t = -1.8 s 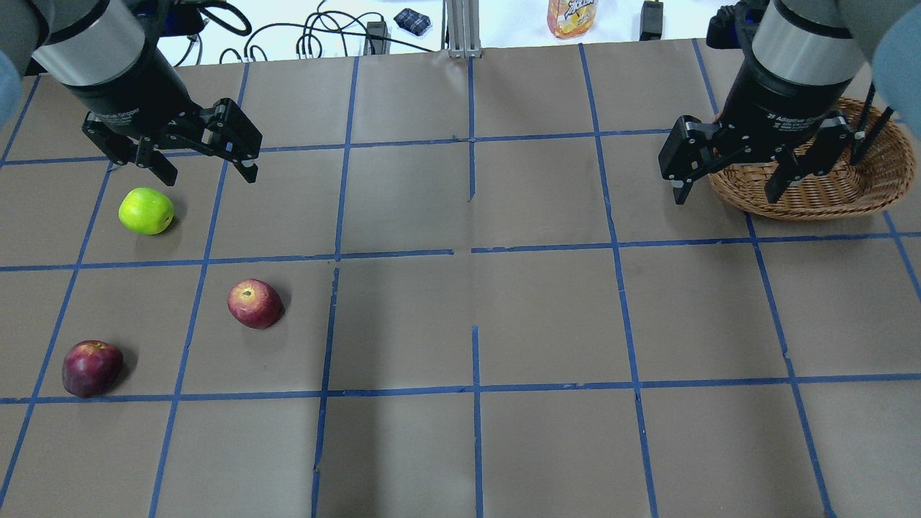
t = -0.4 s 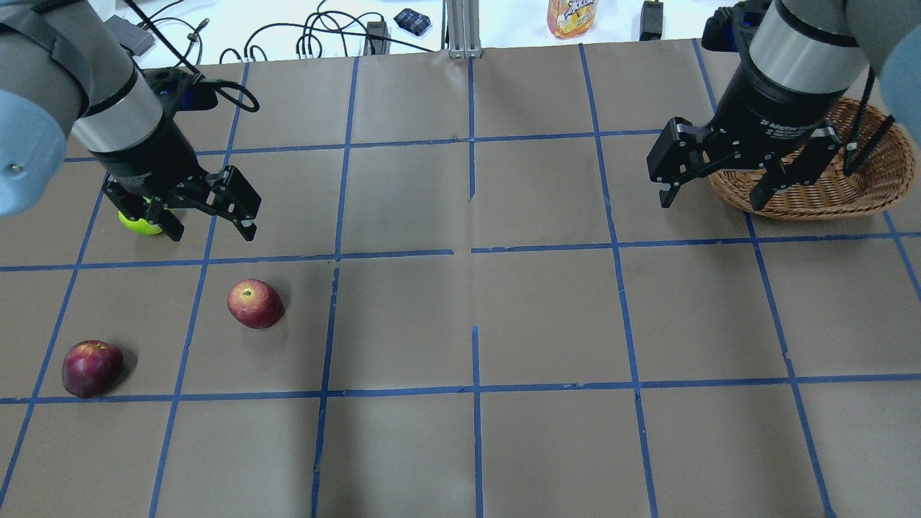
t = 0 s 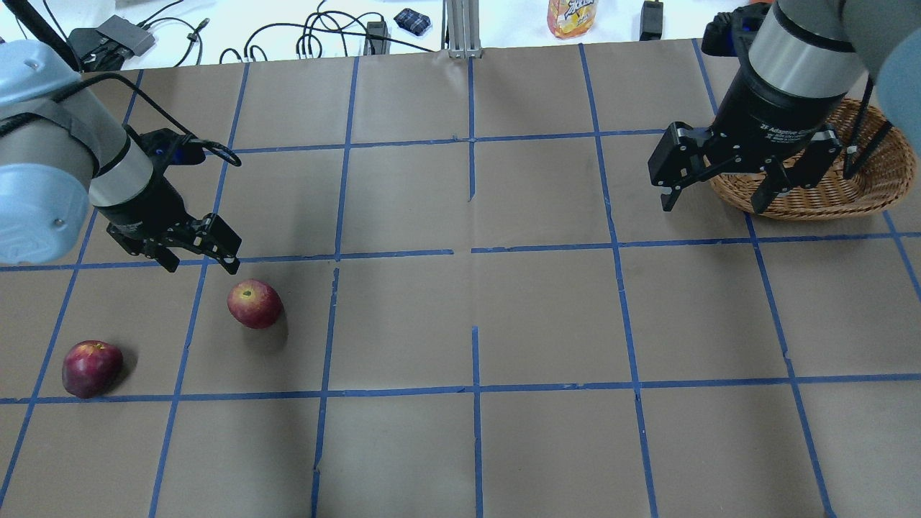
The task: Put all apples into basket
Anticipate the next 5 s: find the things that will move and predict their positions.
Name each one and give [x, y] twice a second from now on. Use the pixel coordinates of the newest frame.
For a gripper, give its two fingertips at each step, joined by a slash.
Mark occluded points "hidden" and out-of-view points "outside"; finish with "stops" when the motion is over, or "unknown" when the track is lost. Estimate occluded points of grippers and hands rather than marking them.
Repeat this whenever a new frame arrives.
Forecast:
red apple: [255, 304] [255, 304] [255, 304] [255, 304] [266, 290] [362, 250] [435, 246] [472, 250] [482, 252] stops
robot's left gripper: [179, 267]/[235, 269] [208, 281]/[257, 281] [223, 291]/[270, 290] [233, 303]/[280, 299] [238, 296]/[279, 295] [337, 249]/[380, 245] [438, 240]/[480, 232] [449, 252]/[497, 247] [420, 225]/[471, 219] [236, 229]/[291, 230] [82, 293]/[138, 275]
robot's right gripper: [667, 205]/[750, 208] [668, 217]/[750, 219] [669, 219]/[751, 221] [669, 219]/[752, 221] [668, 219]/[751, 221] [670, 215]/[753, 218] [670, 213]/[753, 216] [660, 214]/[738, 217] [647, 232]/[719, 237] [611, 216]/[677, 226] [517, 216]/[576, 227]

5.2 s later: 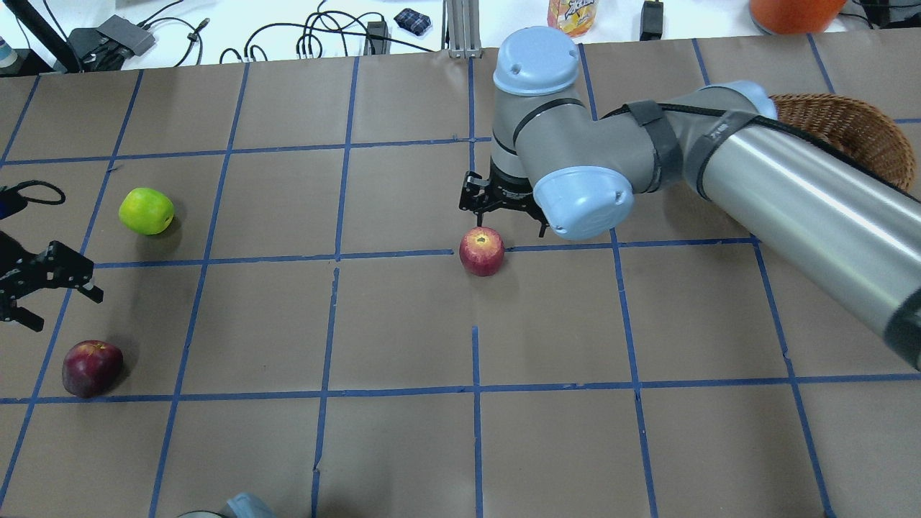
red apple: [482, 252] [482, 252] [482, 252] [484, 253] [511, 222] [634, 161] [747, 140] [795, 149] [810, 155] stops
dark red apple: [92, 368] [92, 368] [92, 369] [89, 371] [67, 353] [92, 312] [214, 271] [350, 247] [439, 231] [478, 217] [499, 180]
robot's left gripper: [47, 323]/[102, 297] [42, 370]/[94, 339] [51, 379]/[101, 347] [63, 376]/[105, 350] [45, 361]/[86, 336] [50, 317]/[93, 296] [197, 260]/[240, 248] [340, 245]/[381, 229] [422, 230]/[459, 211] [433, 223]/[480, 199] [336, 195]/[388, 178]
robot's right gripper: [486, 222]/[542, 232] [463, 237]/[516, 245] [459, 242]/[509, 251] [462, 250]/[509, 258] [467, 233]/[510, 242] [600, 157]/[648, 167] [748, 135]/[799, 135] [785, 150]/[832, 149] [788, 159]/[832, 157] [786, 156]/[839, 153] [763, 146]/[820, 144]

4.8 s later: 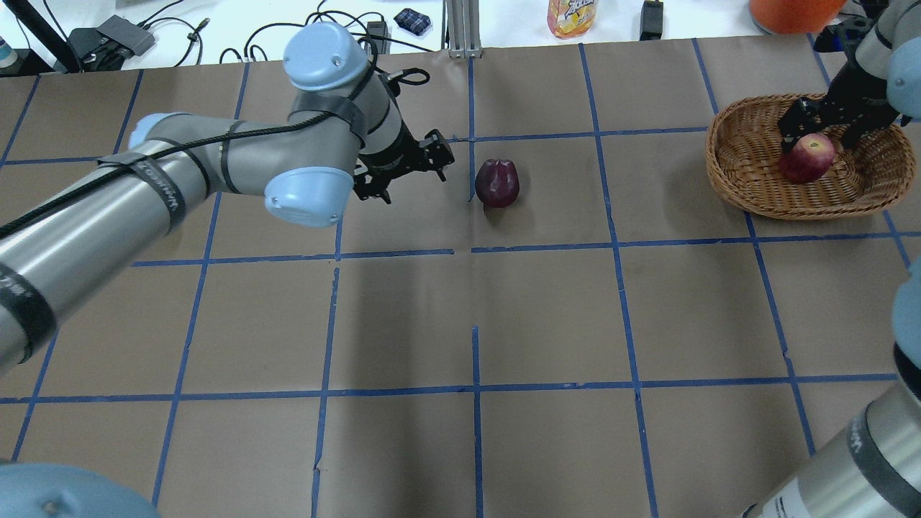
dark red apple: [497, 183] [503, 176] [506, 172] [504, 170] [503, 168] [505, 169] [508, 171] [515, 168] [549, 143] [707, 95] [860, 106]
green apple: hidden hidden [147, 211] [147, 211] [147, 211] [147, 211] [155, 200] [176, 189] [260, 200] [396, 208] [466, 227]
robot's left gripper: [392, 200]/[441, 179] [234, 200]/[287, 189] [110, 203]/[158, 204] [89, 191]/[133, 201] [106, 199]/[143, 215] [122, 212]/[156, 228] [131, 210]/[162, 224] [148, 186]/[178, 200] [240, 207]/[277, 209] [390, 218]/[430, 210] [449, 237]/[488, 226]
robot's right gripper: [786, 149]/[842, 145] [685, 141]/[743, 146] [590, 139]/[646, 151] [523, 148]/[576, 155] [493, 157]/[544, 162] [491, 162]/[539, 167] [488, 164]/[535, 169] [489, 170]/[534, 175] [525, 142]/[569, 147] [692, 87]/[742, 97] [844, 105]/[897, 112]

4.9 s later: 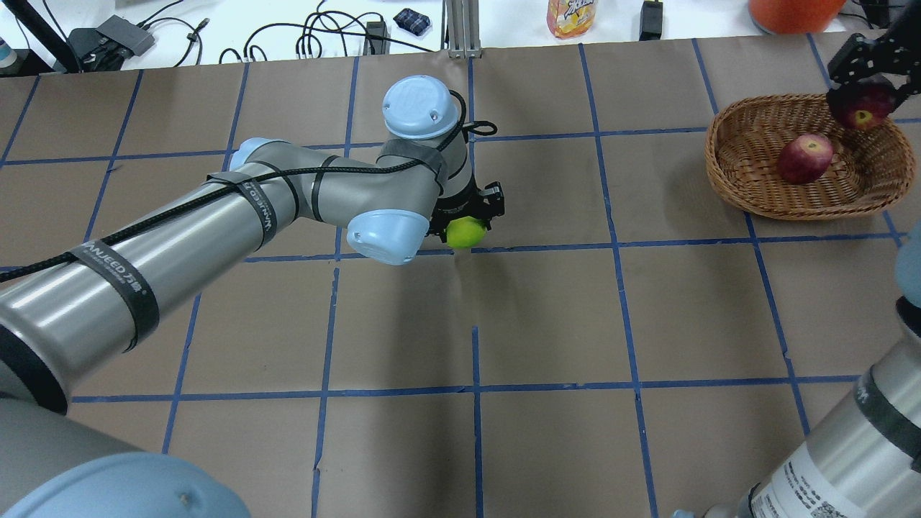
dark red apple: [861, 102] [859, 130] [858, 156] [860, 160] [869, 167] hidden hidden hidden [868, 168] stops
robot's left gripper: [445, 236]/[485, 225] [443, 210]/[494, 195] [367, 144]/[431, 134] [231, 170]/[304, 171] [165, 181]/[242, 176] [193, 163]/[269, 154] stops
robot's right gripper: [832, 99]/[885, 107] [854, 133]/[903, 140] [855, 131]/[908, 138] [849, 98]/[909, 104] [717, 86]/[779, 93] [588, 117]/[645, 130] [491, 148]/[538, 171] [481, 167]/[519, 195] [473, 188]/[510, 216] [465, 198]/[502, 227] [465, 216]/[500, 243]

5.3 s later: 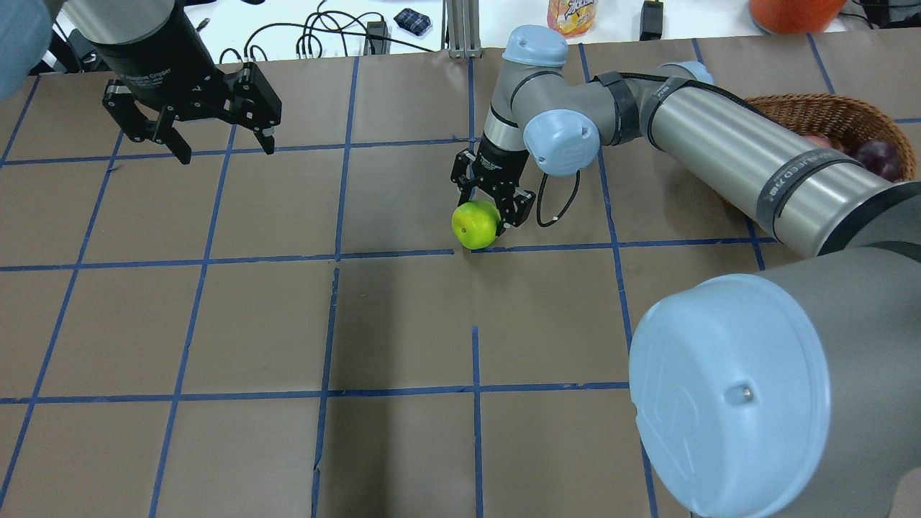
green apple: [476, 224] [566, 176] [657, 132] [769, 131] [778, 137] [758, 148] [744, 144] stops
robot's right gripper: [466, 208]/[499, 233] [503, 167]/[541, 191] [640, 117]/[690, 134] [745, 120]/[798, 128] [759, 126]/[810, 129] [762, 122]/[823, 127] [803, 100]/[879, 105] [795, 118]/[887, 123] [698, 170]/[783, 171] [663, 187]/[745, 183] [654, 181]/[733, 176]

